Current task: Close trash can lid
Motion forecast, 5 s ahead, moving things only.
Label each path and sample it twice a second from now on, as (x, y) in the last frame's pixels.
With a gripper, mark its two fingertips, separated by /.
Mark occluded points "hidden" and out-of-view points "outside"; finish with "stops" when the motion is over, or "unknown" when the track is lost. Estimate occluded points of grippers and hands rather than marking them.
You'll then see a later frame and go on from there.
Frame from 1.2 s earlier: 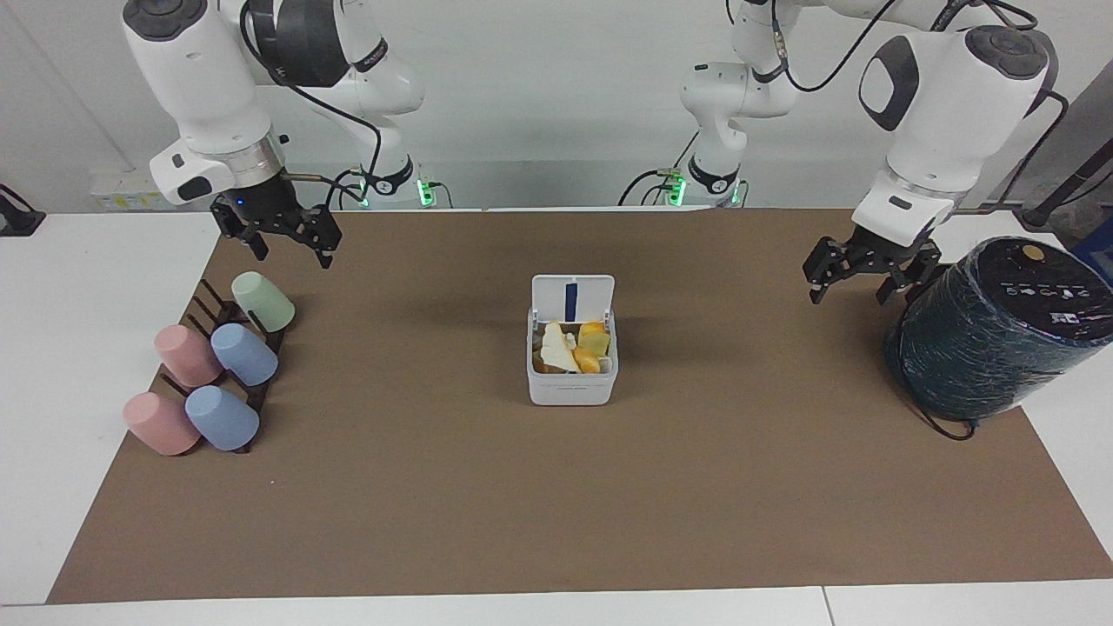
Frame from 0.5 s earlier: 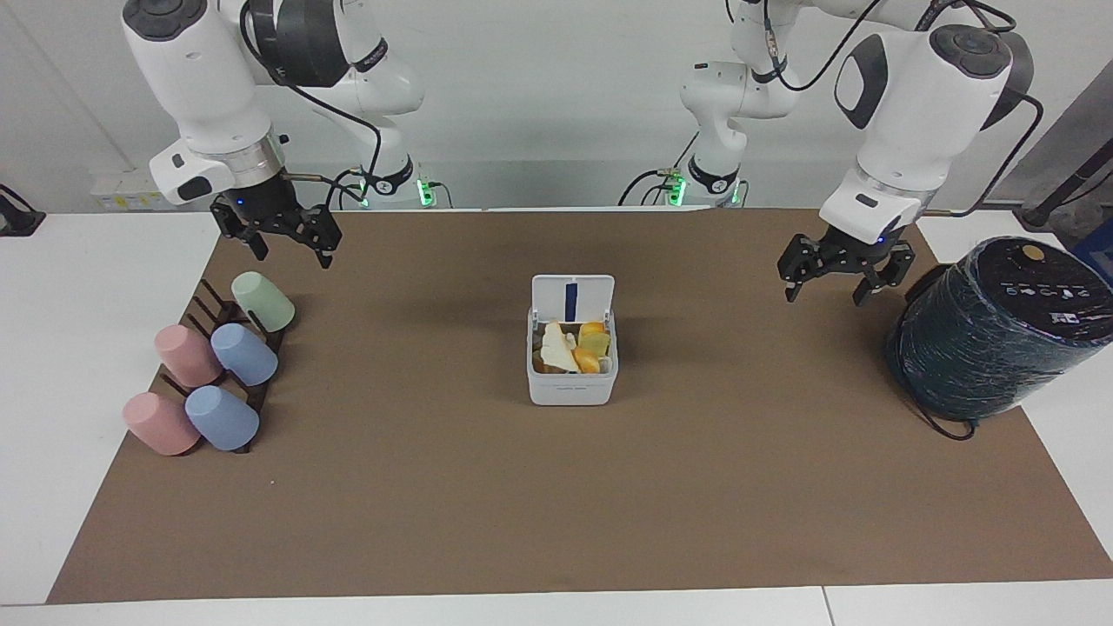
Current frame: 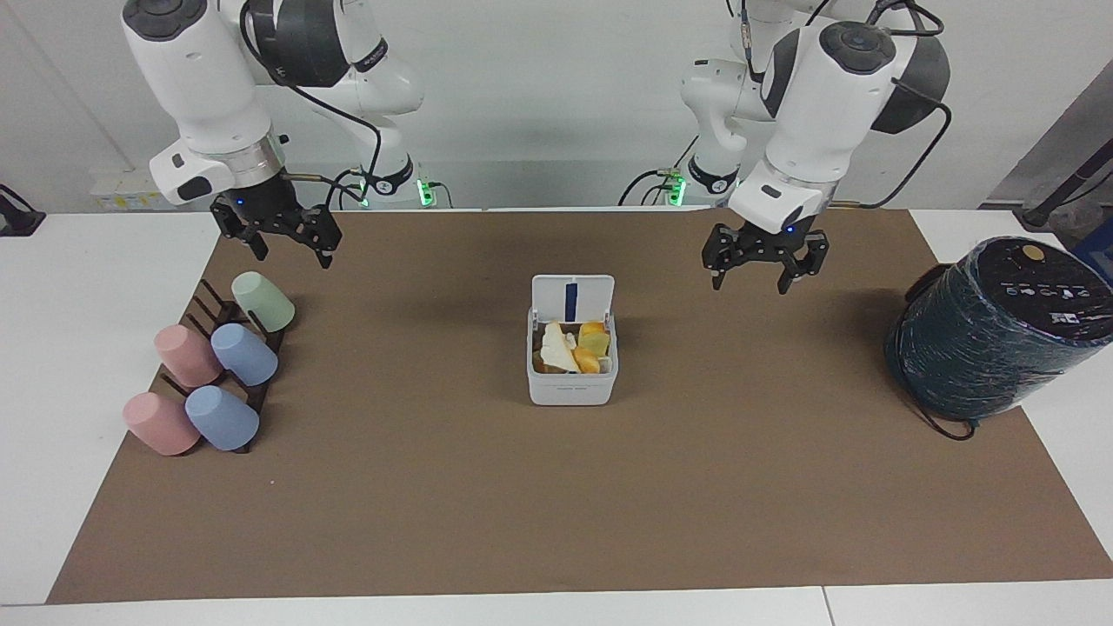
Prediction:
white trash can lid: (572, 297) (572, 297) (572, 298) (569, 302) (570, 312) (571, 323) (572, 335) stops
robot's left gripper: (720, 286)/(781, 290) (641, 276)/(695, 277) (606, 267)/(637, 269) (593, 282)/(606, 283) (583, 300)/(594, 302) (575, 322)/(585, 323) (568, 356)/(577, 357) (566, 357)/(576, 358) (568, 361)/(578, 362) stops

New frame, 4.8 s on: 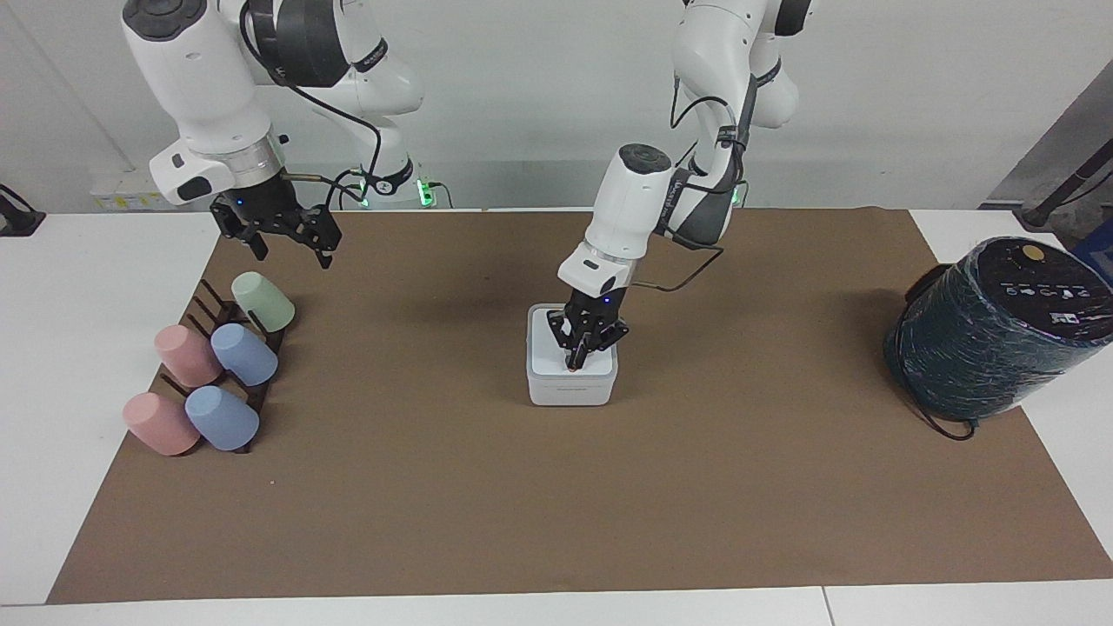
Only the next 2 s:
robot's left gripper: (568, 366)/(577, 367) (584, 364)/(593, 364) (685, 354)/(695, 354) (826, 342)/(840, 343) (855, 304)/(898, 303)

